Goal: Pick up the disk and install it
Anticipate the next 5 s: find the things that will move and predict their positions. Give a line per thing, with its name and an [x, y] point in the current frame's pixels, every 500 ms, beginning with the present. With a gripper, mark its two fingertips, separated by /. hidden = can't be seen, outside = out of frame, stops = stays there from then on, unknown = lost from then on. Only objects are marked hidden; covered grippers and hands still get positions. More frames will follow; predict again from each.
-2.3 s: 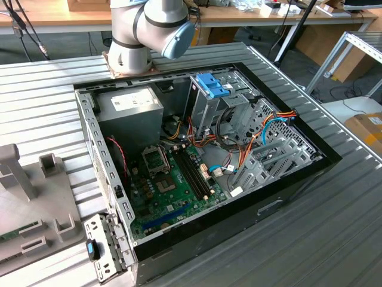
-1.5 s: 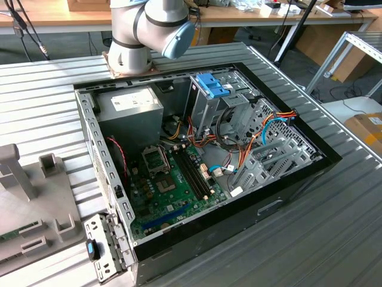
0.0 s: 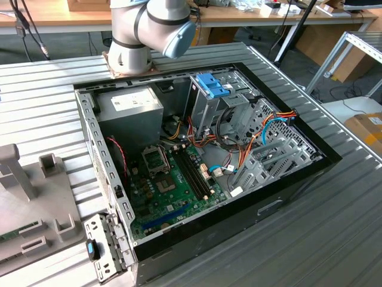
hard disk in blue caddy: hidden hidden hidden [5, 69] [7, 66] [13, 55] [16, 51] [17, 50] stops

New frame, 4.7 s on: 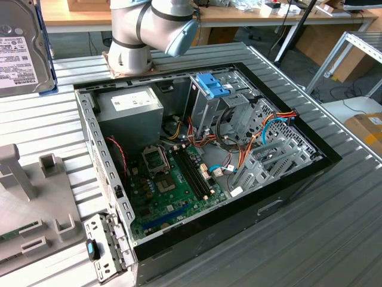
hard disk in blue caddy: [18, 50] [20, 49] [22, 48] [24, 47] [27, 46] [31, 45] [36, 44] [41, 43] [53, 42] [65, 41] [79, 40]
gripper: outside outside outside outside outside outside outside [2, 5]/[5, 17] [15, 5]/[19, 17] [31, 4]/[36, 16] [48, 4]/[53, 15]

